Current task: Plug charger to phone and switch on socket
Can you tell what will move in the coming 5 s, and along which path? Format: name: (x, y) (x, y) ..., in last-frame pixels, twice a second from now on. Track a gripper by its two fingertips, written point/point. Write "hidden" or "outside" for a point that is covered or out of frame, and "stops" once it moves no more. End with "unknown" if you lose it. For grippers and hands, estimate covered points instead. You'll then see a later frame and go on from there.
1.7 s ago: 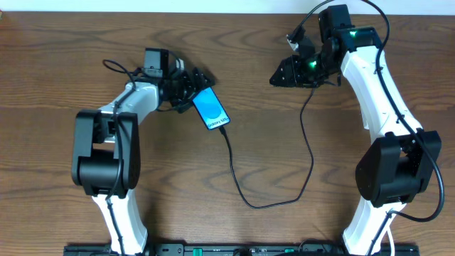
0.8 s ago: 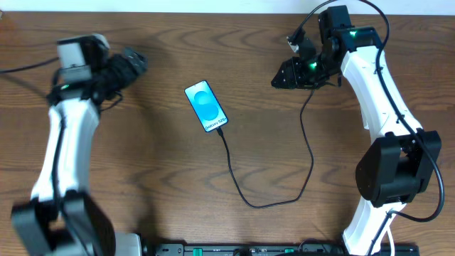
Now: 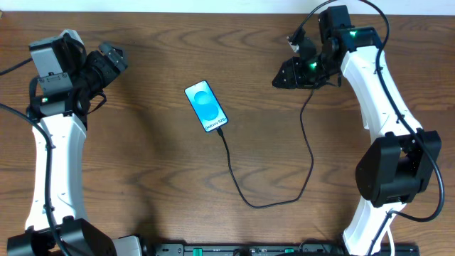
robot's right gripper: (275, 84)/(287, 84) (322, 73)/(334, 76) (384, 76)/(384, 76) (390, 84)/(390, 84) (385, 94)/(385, 94) (383, 94)/(383, 94) (384, 91)/(384, 91) (381, 92)/(381, 92) stops

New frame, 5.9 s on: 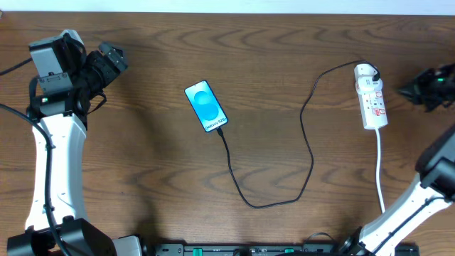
robot's right gripper: (401, 88)/(402, 90) (405, 51)/(409, 56) (320, 63)/(334, 64) (297, 67)/(338, 67) (297, 67)/(338, 67) (297, 67)/(338, 67) (297, 67)/(338, 67) (307, 58)/(349, 55) (345, 78)/(394, 71) (353, 125)/(403, 121) (345, 136)/(391, 136)

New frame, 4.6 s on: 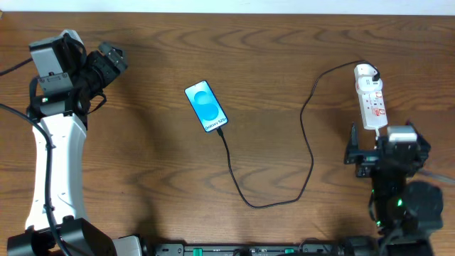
robot's left gripper: (99, 70)/(122, 51) (99, 70)/(122, 51) (99, 70)/(122, 51) (99, 70)/(122, 51) (99, 70)/(122, 51) (92, 84)/(119, 65) (105, 109)/(141, 106) (116, 135)/(151, 135) (113, 141)/(148, 139) (111, 147)/(146, 144) (111, 147)/(146, 144)
robot's right gripper: (354, 124)/(405, 121) (341, 139)/(385, 138) (333, 146)/(374, 144) stops

